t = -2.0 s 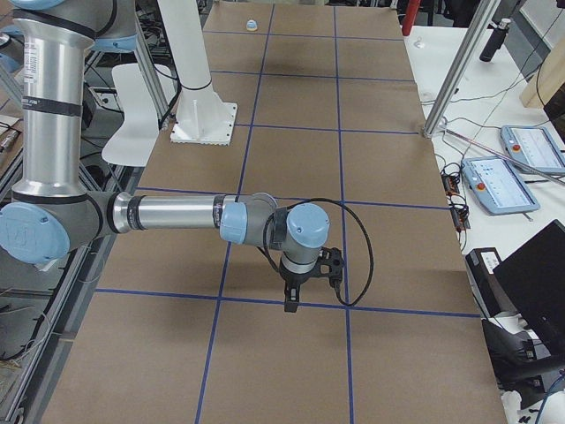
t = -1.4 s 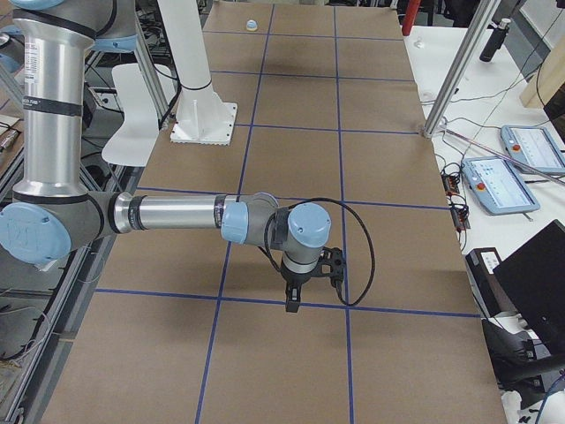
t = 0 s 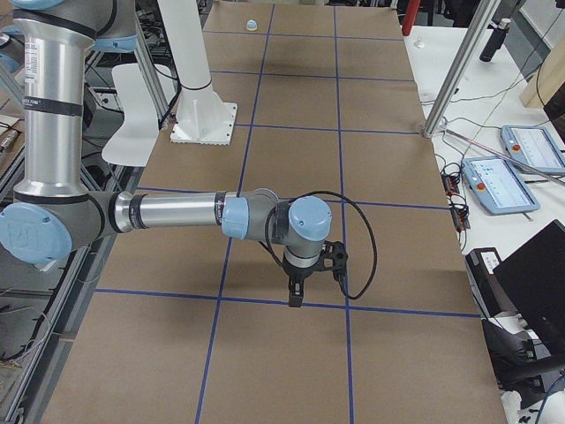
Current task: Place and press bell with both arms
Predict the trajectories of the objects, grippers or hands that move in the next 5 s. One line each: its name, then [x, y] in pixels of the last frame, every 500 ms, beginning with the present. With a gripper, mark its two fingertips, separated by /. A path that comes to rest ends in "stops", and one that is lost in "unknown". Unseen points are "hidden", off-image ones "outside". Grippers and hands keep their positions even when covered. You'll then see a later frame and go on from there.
robot's left gripper: outside outside outside outside outside outside outside/[305, 1] [280, 0]/[293, 9] [265, 4]/[280, 10] [260, 9]/[274, 12] [255, 21]/[269, 23]
robot's right gripper: [294, 269]/[293, 300] [289, 270]/[287, 301] [286, 271]/[283, 303] [285, 272]/[282, 304] [277, 282]/[273, 314] [277, 287]/[273, 319] [283, 278]/[282, 309] [320, 233]/[324, 259] [332, 196]/[340, 218] [334, 181]/[344, 201] [335, 178]/[345, 197]

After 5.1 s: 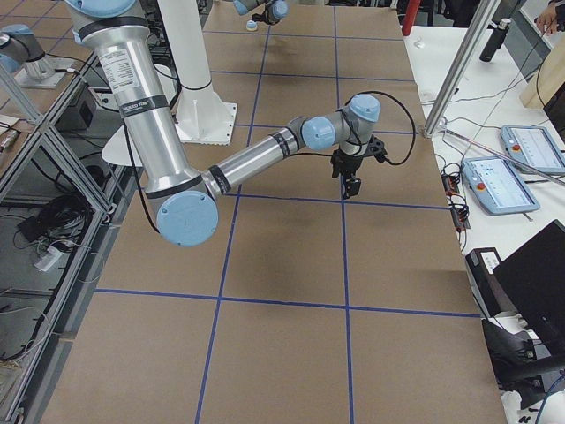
small blue and white bell: [252, 26] [252, 26] [252, 26] [252, 26] [252, 26] [252, 26] [252, 26] hidden hidden hidden [332, 17]
robot's left gripper: [255, 22]/[268, 24] [252, 24]/[266, 25] [251, 23]/[264, 24] [247, 23]/[260, 24] [246, 24]/[258, 24] [246, 23]/[256, 23] [246, 20]/[254, 20] [243, 9]/[252, 10] outside outside/[294, 3] [320, 14]/[328, 18]
robot's right gripper: [335, 178]/[346, 198] [336, 179]/[347, 198] [336, 179]/[347, 198] [337, 178]/[349, 197] [338, 179]/[350, 197] [338, 179]/[350, 197] [338, 179]/[350, 197] [338, 178]/[350, 197] [338, 177]/[350, 196] [339, 174]/[350, 193] [341, 162]/[354, 180]

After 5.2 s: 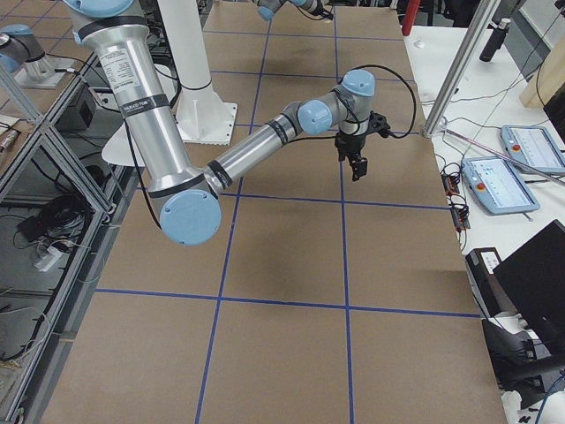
small blue and white bell: [332, 17] hidden hidden hidden [311, 113] [313, 119] [316, 127] [316, 129] stops
robot's left gripper: [331, 20]/[338, 23] [338, 43]/[341, 48] [326, 75]/[325, 81] [323, 86]/[319, 93] [320, 106]/[313, 113] [321, 120]/[312, 126] [326, 125]/[317, 133] stops
robot's right gripper: [343, 158]/[356, 176] [342, 144]/[355, 162] [336, 131]/[342, 151] [329, 122]/[333, 143] [322, 116]/[327, 136] stops

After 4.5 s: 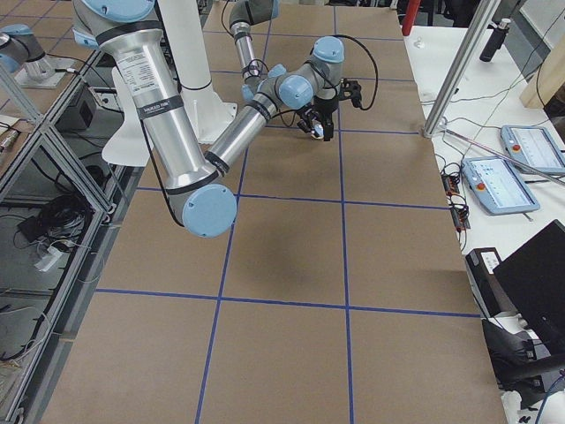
robot's left gripper: [327, 129]/[318, 137] [327, 129]/[318, 137] [328, 124]/[316, 135] [344, 112]/[332, 122] [358, 86]/[348, 98] [360, 57]/[354, 66] [361, 39]/[356, 47] stops
robot's right gripper: [323, 120]/[327, 140] [323, 120]/[327, 139] [323, 120]/[327, 139] [327, 115]/[331, 135] [335, 116]/[337, 135] [339, 117]/[339, 135] [331, 114]/[331, 126] [322, 119]/[322, 120] [322, 124]/[322, 124] stops

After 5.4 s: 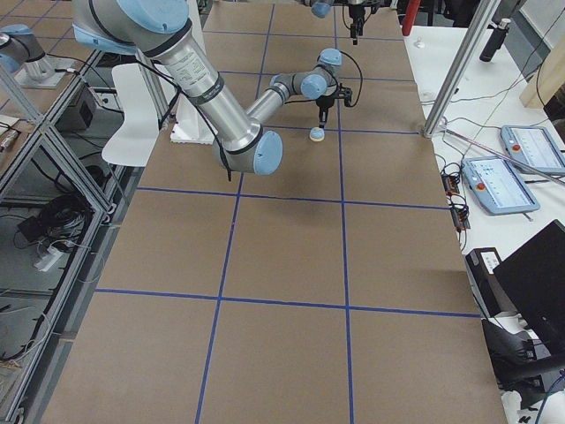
robot's left gripper: [360, 37]/[355, 45] [360, 37]/[355, 45] [361, 35]/[356, 44] [362, 34]/[357, 42] [359, 26]/[355, 35] [353, 19]/[349, 27] [347, 16]/[344, 25] outside/[339, 6] outside outside outside
robot's right gripper: [321, 127]/[321, 127] [319, 130]/[319, 130] [319, 128]/[319, 128] [326, 114]/[326, 118] [332, 117]/[331, 132] [337, 142]/[341, 159] [344, 167]/[348, 185] [344, 211]/[351, 233] [327, 247]/[330, 275] [311, 264]/[312, 295] [300, 276]/[300, 308]

